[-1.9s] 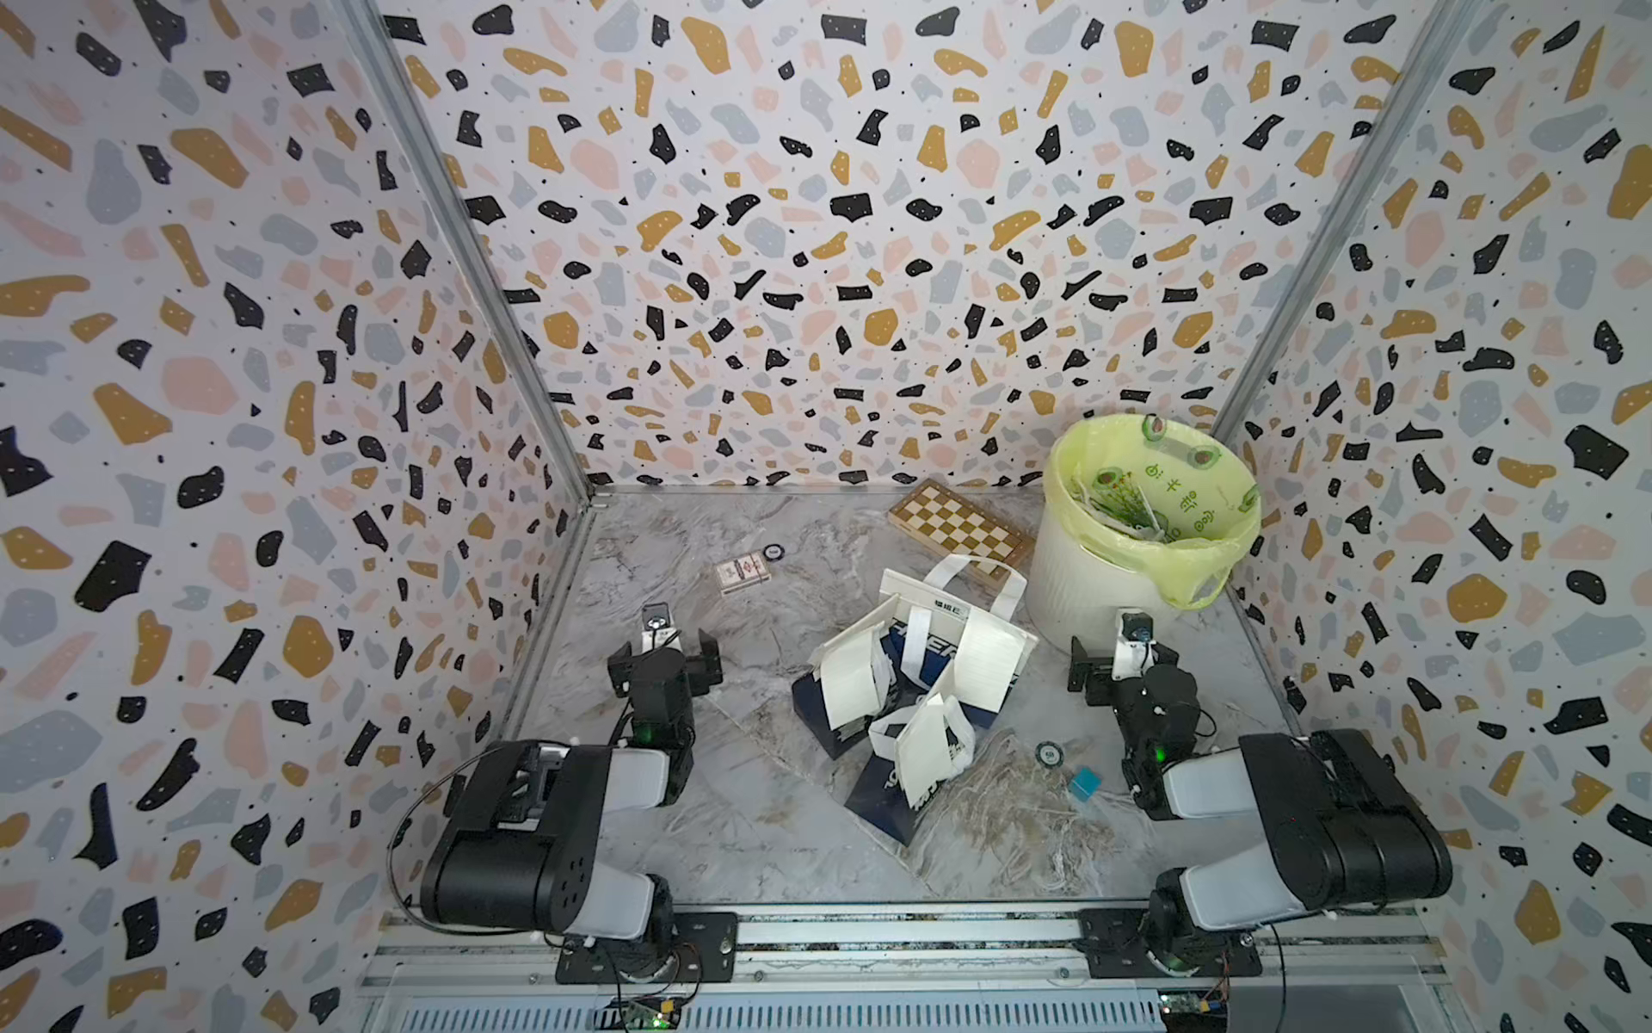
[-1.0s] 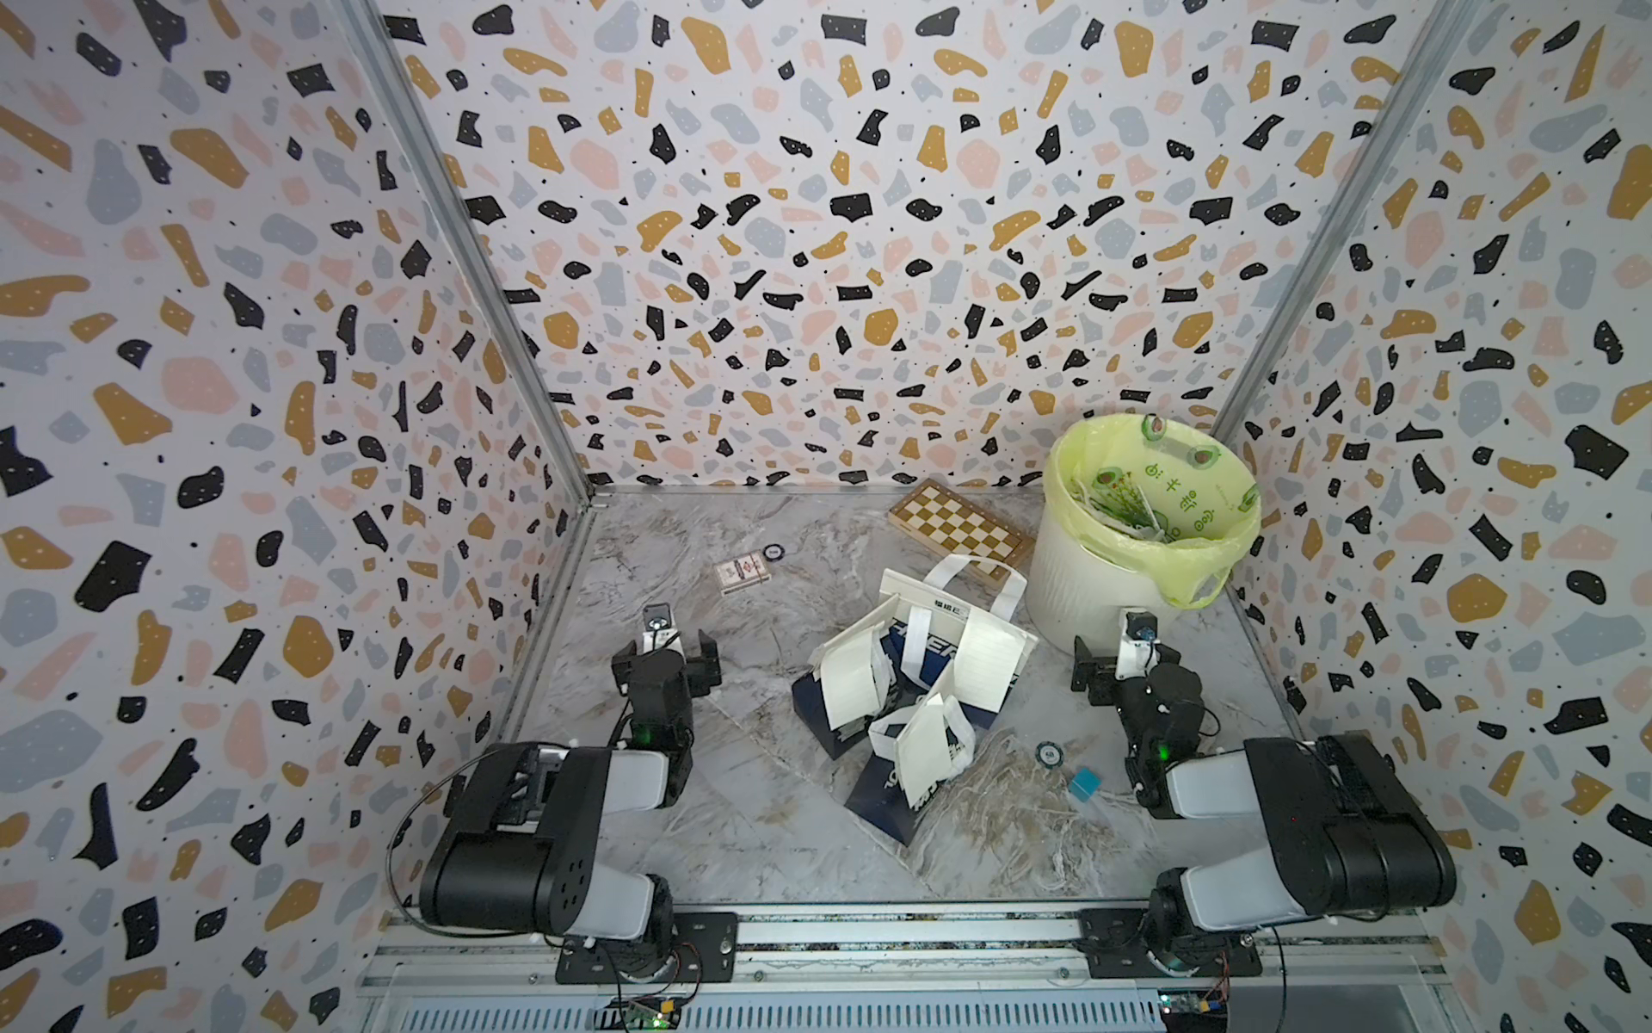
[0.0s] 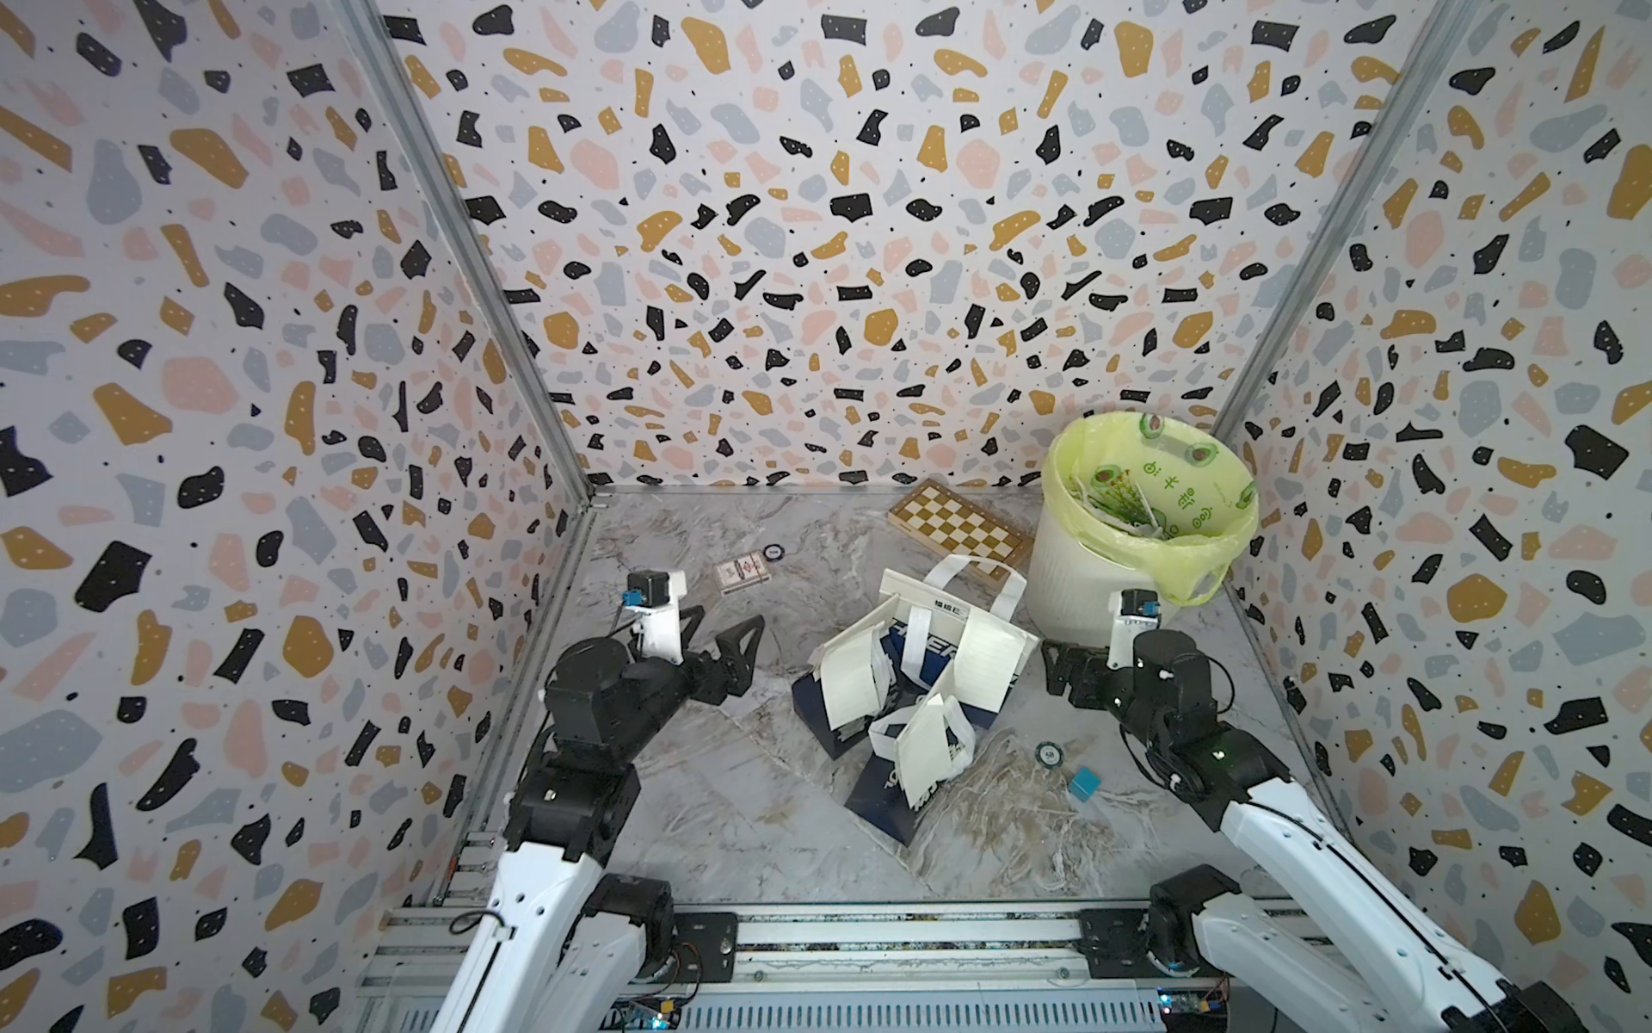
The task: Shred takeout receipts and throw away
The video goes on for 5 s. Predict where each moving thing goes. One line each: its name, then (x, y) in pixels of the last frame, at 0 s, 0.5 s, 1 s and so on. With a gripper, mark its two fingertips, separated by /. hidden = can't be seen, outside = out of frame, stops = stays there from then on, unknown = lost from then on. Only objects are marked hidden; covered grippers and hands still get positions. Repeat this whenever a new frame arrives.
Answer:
robot's left gripper: (701, 611)/(758, 621) (775, 681)/(810, 724) (879, 736)/(907, 792) (898, 715)/(912, 737) (907, 712)/(910, 716) (899, 719)/(902, 723) (897, 719)/(900, 723) (898, 720)/(902, 725) (898, 722)/(906, 733) (841, 711)/(870, 754) (848, 732)/(873, 774)
robot's right gripper: (1045, 637)/(1101, 648) (1043, 611)/(1103, 610) (1046, 607)/(1107, 586) (1009, 660)/(1042, 618) (940, 778)/(944, 728) (940, 753)/(948, 715) (931, 744)/(939, 706) (922, 744)/(925, 714) (913, 733)/(914, 730) stops

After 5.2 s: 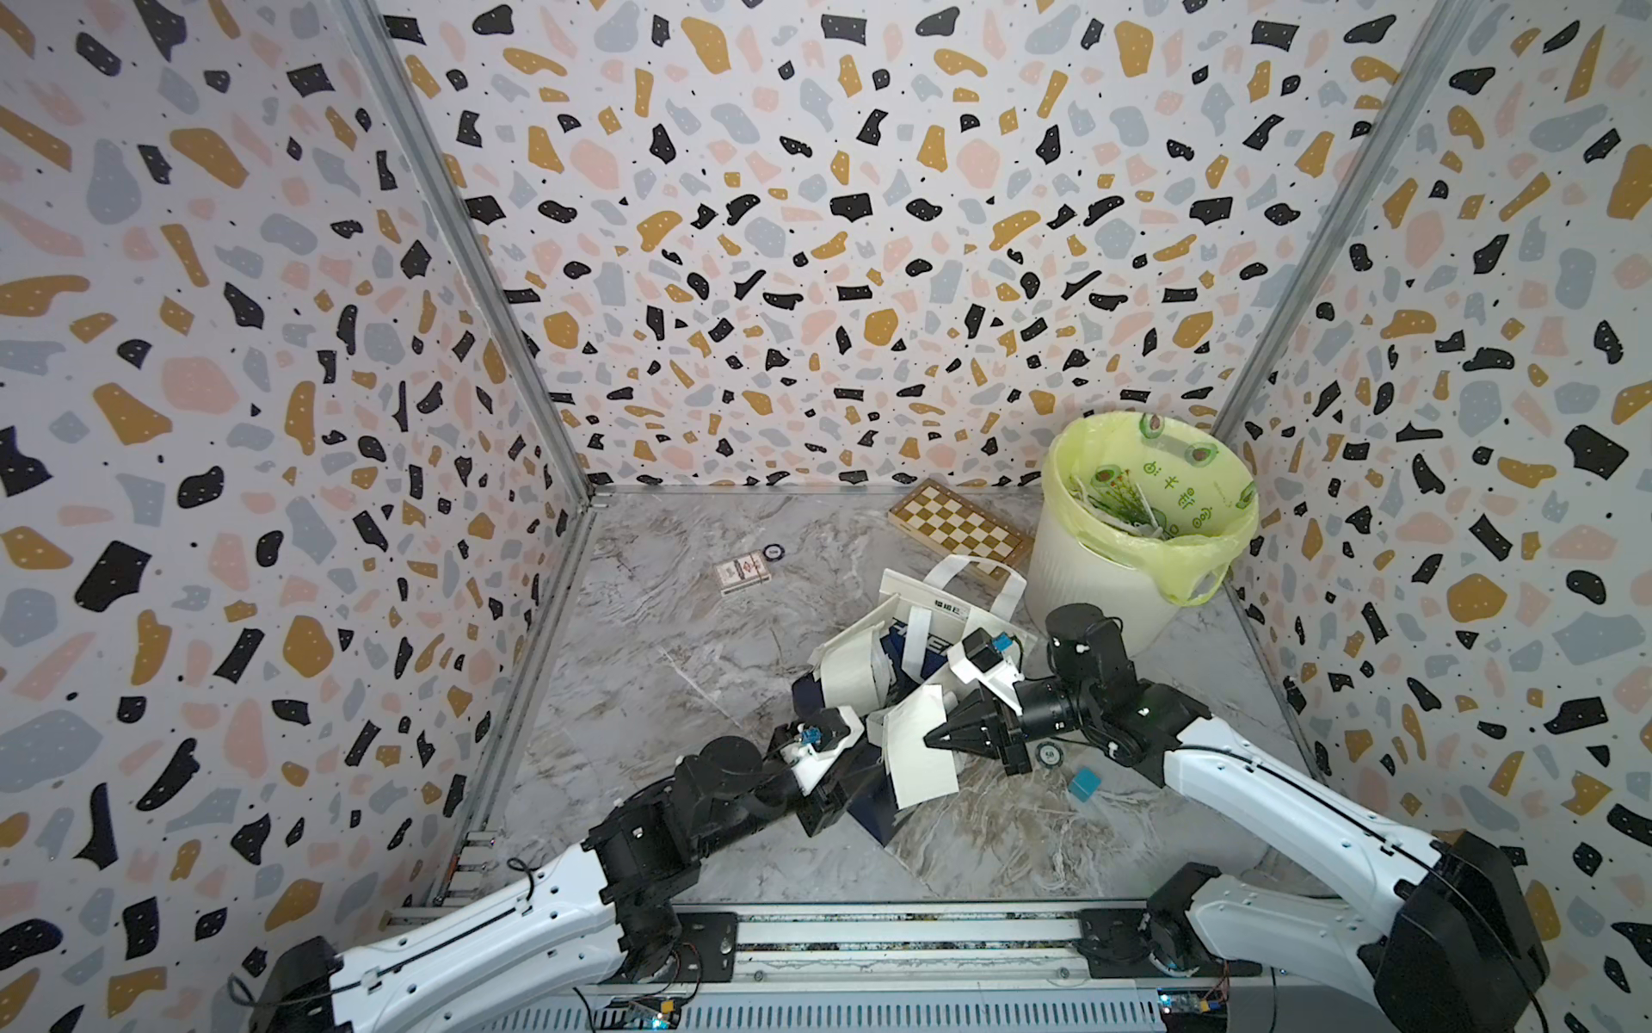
white paper receipt: (919, 746) (917, 732) (913, 723) (912, 730) (915, 738) (918, 737) (921, 719) (922, 691) (933, 658) (944, 626) (950, 603)
robot's left gripper: (856, 725)/(881, 763) (860, 726)/(889, 777) (852, 732)/(883, 783) (862, 722)/(892, 764) (874, 700)/(895, 725) (889, 707)/(890, 709) (886, 702)/(888, 704) (884, 701)/(885, 702) (868, 691)/(900, 726) (830, 671)/(881, 730) (850, 591)/(910, 651)
robot's right gripper: (922, 737)/(922, 736) (920, 724)/(920, 724) (912, 711)/(912, 711) (913, 714)/(913, 714) (914, 724)/(914, 724) (914, 725)/(914, 725) (921, 710)/(921, 710) (934, 669)/(934, 669) (958, 617)/(958, 617) (956, 614)/(956, 614) (955, 586)/(955, 586)

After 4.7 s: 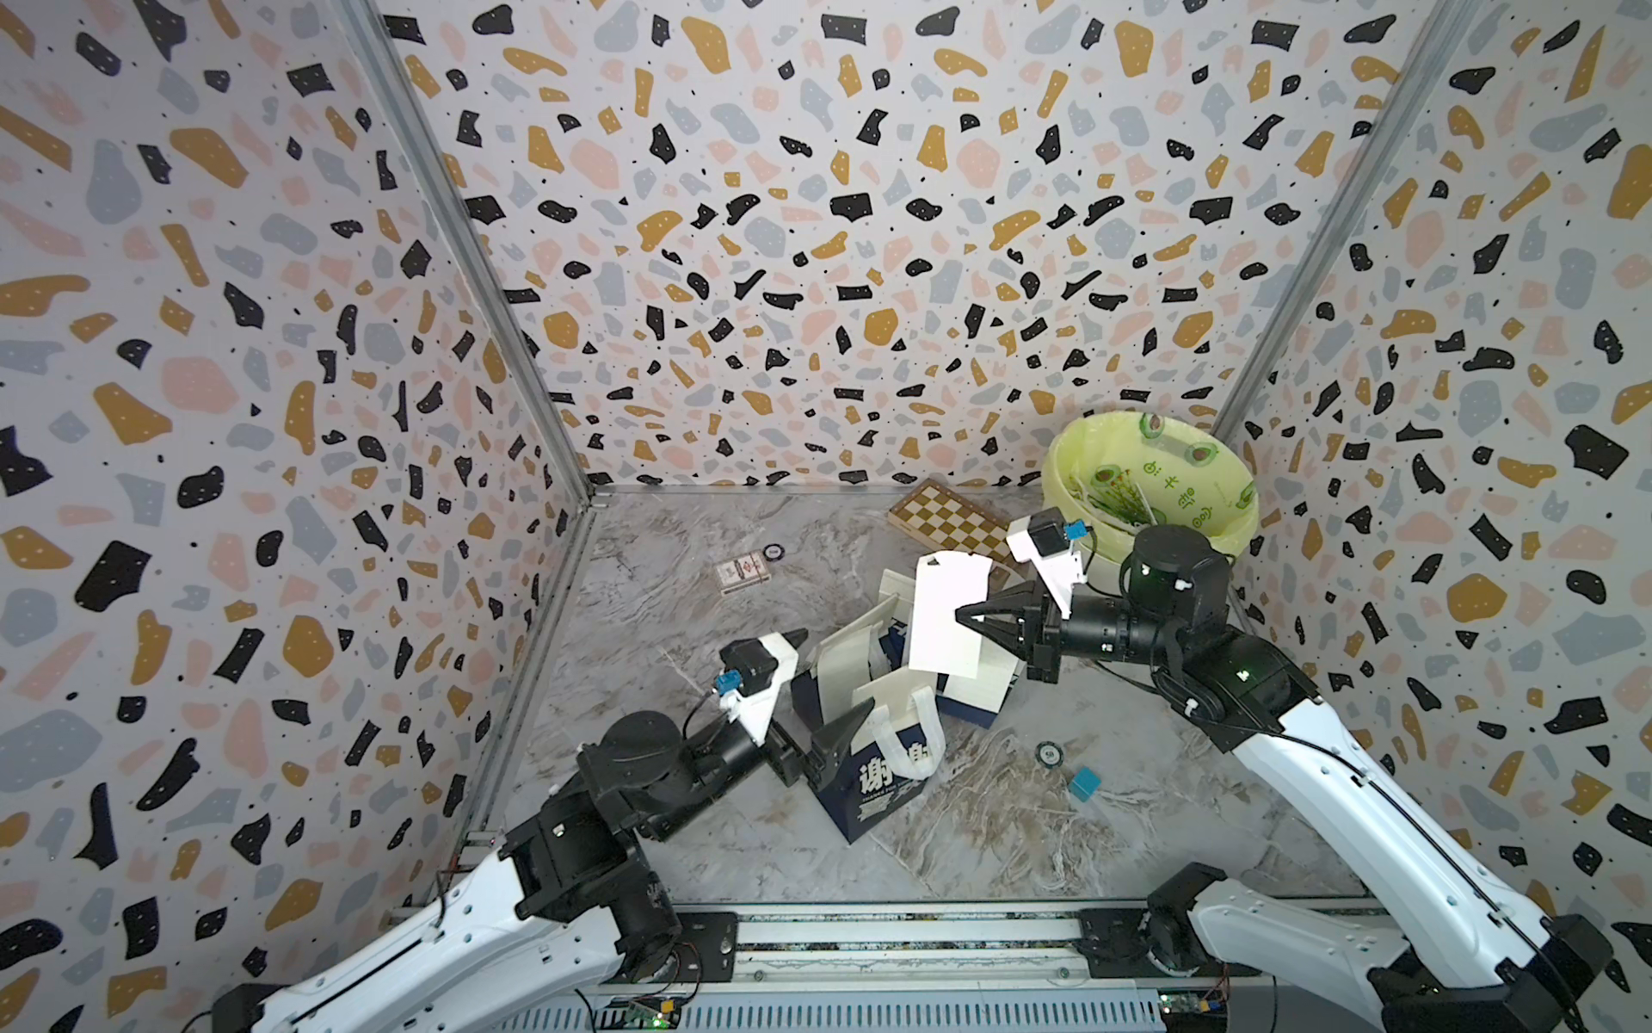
white paper receipt: (947, 615) (951, 598) (955, 581) (949, 587) (931, 602) (920, 627) (911, 639) (897, 642) (896, 641) (905, 637) (906, 631)
robot's left gripper: (810, 635)/(872, 698) (853, 586)/(907, 639) (901, 585)/(921, 615) (923, 600)/(924, 601) (894, 601)/(895, 602) (893, 636)/(894, 638) (895, 653)/(896, 655) (892, 621)/(892, 622) (883, 602)/(884, 604) (836, 571)/(868, 634) (886, 597)/(892, 633)
robot's right gripper: (955, 612)/(955, 612) (961, 579)/(961, 579) (962, 584)/(962, 584) (957, 589)/(957, 589) (977, 587)/(1000, 540) (935, 618)/(949, 539) (916, 621)/(917, 608) (898, 652)/(898, 652) (871, 740)/(871, 739) (943, 627)/(943, 626) (924, 620)/(924, 620)

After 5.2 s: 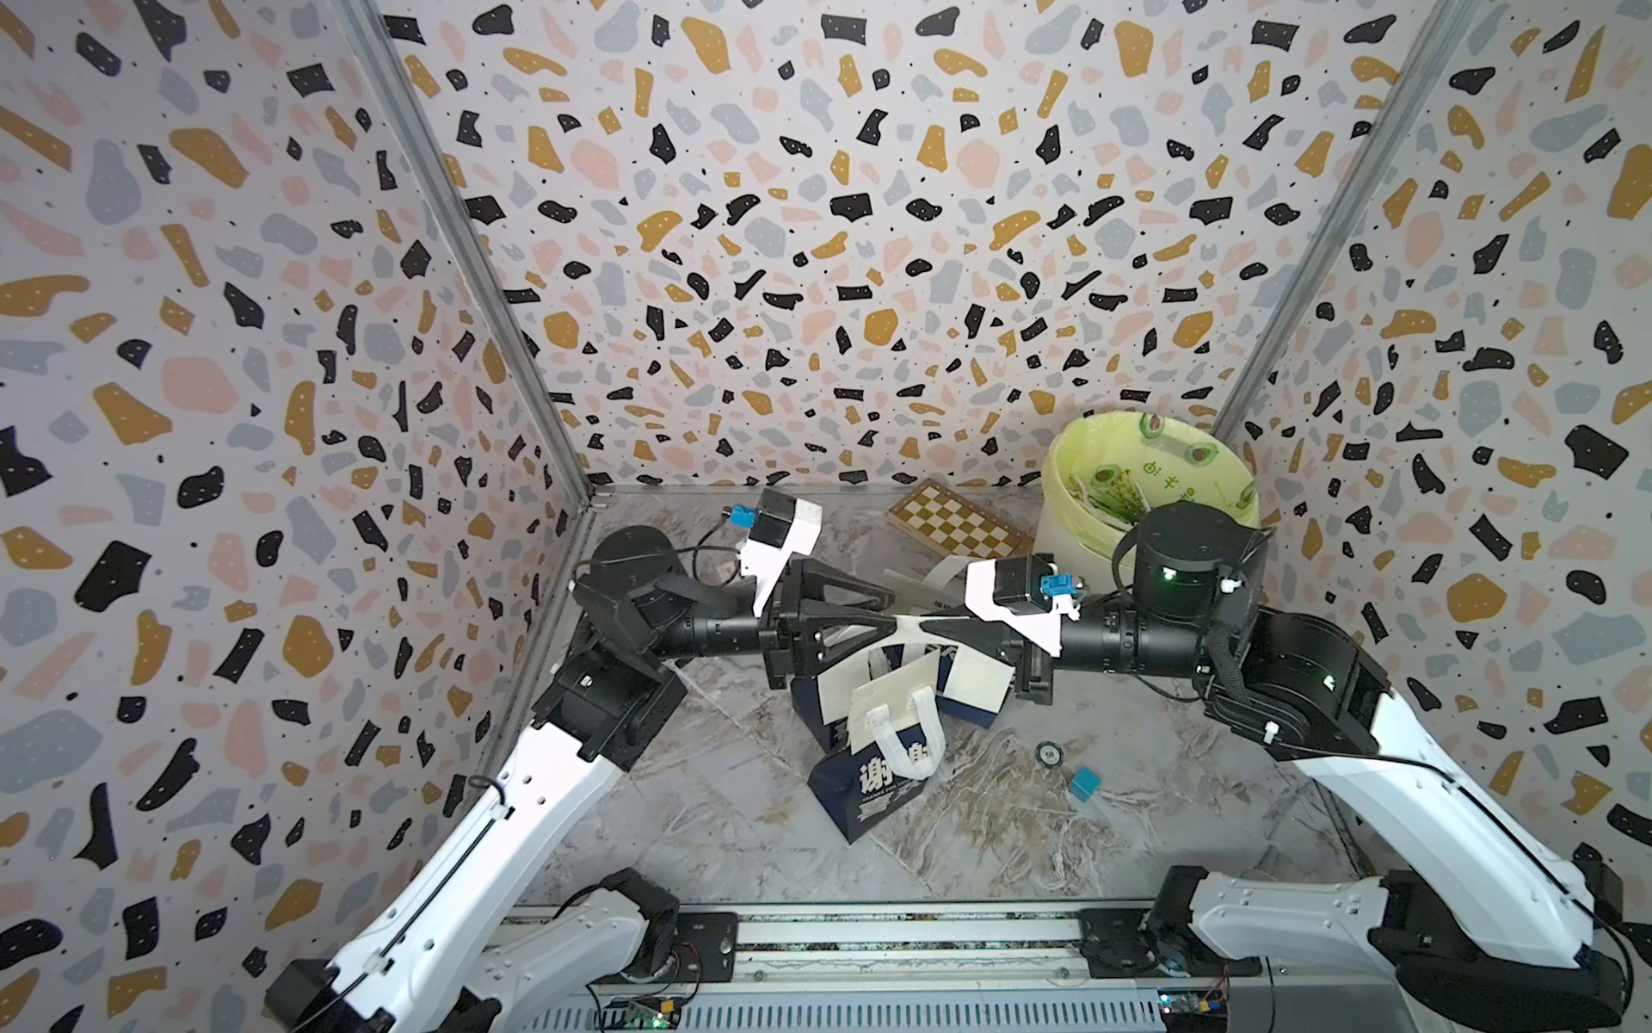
white paper receipt: (903, 628) (903, 617) (899, 619) (893, 630) (882, 643) (872, 648) (849, 591) (854, 542) (851, 548) stops
robot's left gripper: (890, 598)/(892, 622) (895, 593)/(895, 627) (894, 609)/(894, 620) (893, 608)/(893, 614) (893, 616)/(893, 617) (885, 596)/(885, 597) (841, 544)/(842, 545) (830, 500)/(831, 500) (822, 495)/(823, 495) (823, 504)/(823, 505) (826, 510)/(826, 511)
robot's right gripper: (922, 618)/(922, 618) (910, 617)/(910, 616) (909, 609)/(909, 608) (909, 609)/(909, 609) (897, 628)/(897, 628) (863, 720)/(863, 720) (914, 573)/(915, 573) (920, 517)/(920, 517) (994, 436)/(994, 436) (1149, 446)/(1149, 446) (1122, 457)/(1157, 468)

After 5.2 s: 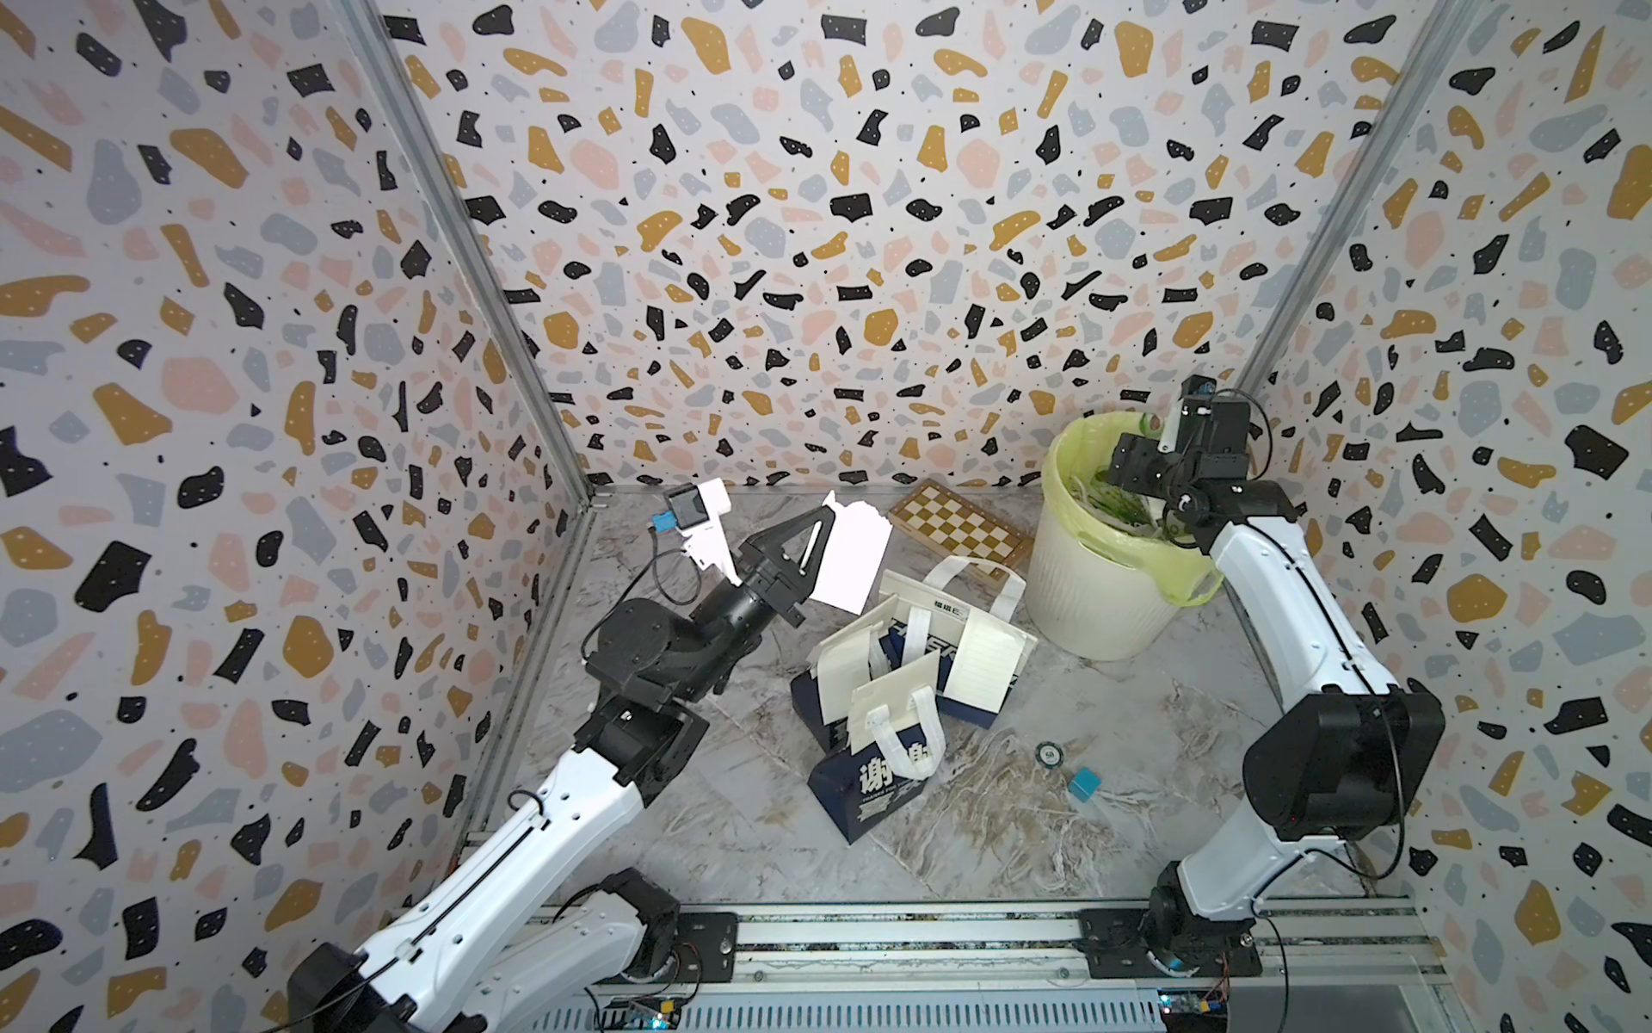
white paper receipt: (849, 555) (867, 537) (893, 542) (893, 542) (893, 545) (898, 561) (891, 564) (876, 564) (866, 559) (869, 532) (878, 514)
robot's left gripper: (828, 511)/(829, 511) (848, 493)/(849, 494) (881, 495)/(882, 496) (884, 495)/(884, 496) (876, 500)/(894, 515) (889, 518)/(897, 526) (891, 520)/(892, 521) (883, 516)/(883, 516) (872, 521)/(872, 521) (873, 514)/(874, 514) (909, 476)/(909, 476)
robot's right gripper: (1120, 444)/(1174, 459) (1084, 410)/(1144, 409) (933, 517)/(939, 484) (907, 510)/(907, 502) (906, 509)/(906, 509) (906, 526)/(906, 525) (898, 526)/(898, 525) (848, 574)/(848, 574) (893, 539)/(893, 539) (1073, 404)/(1073, 404) (1178, 429)/(1178, 429)

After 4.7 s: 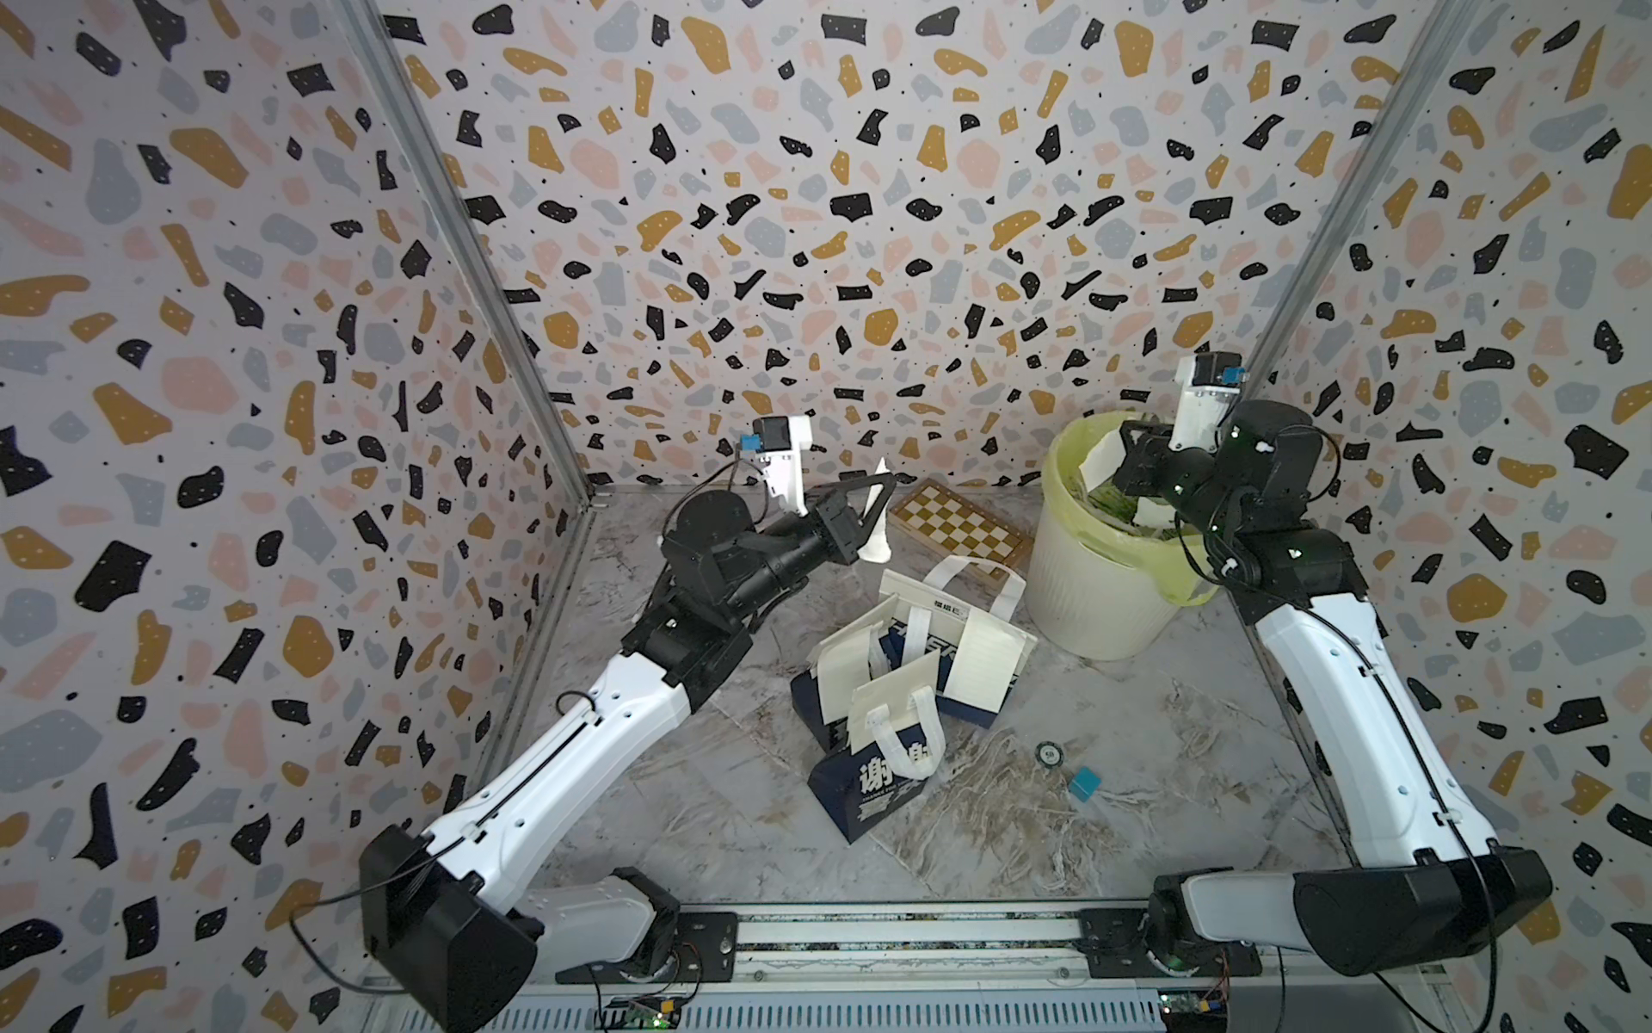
white paper receipt: (875, 516) (879, 512) (878, 511) (880, 509) (880, 509) (880, 502) (879, 495) (878, 493) (886, 499) (1084, 457) hidden
robot's left gripper: (892, 483)/(893, 483) (904, 474)/(904, 474) (896, 475)/(897, 475) (894, 466)/(895, 466) (891, 472)/(892, 472) (890, 468)/(891, 468) (885, 455)/(886, 454) (885, 456)/(885, 455) (878, 458)/(891, 452) (792, 481)/(846, 473) (776, 515)/(835, 508)
robot's right gripper: (1124, 420)/(1124, 420) (1164, 450)/(1169, 452) (1152, 427)/(1223, 441) (1155, 402)/(1223, 411) (1089, 463)/(1151, 459) (1053, 419)/(1107, 410) (896, 531)/(909, 522) (883, 523)/(887, 521) (876, 522)/(876, 522) (1079, 466)/(1080, 466) (1099, 494)/(1143, 497)

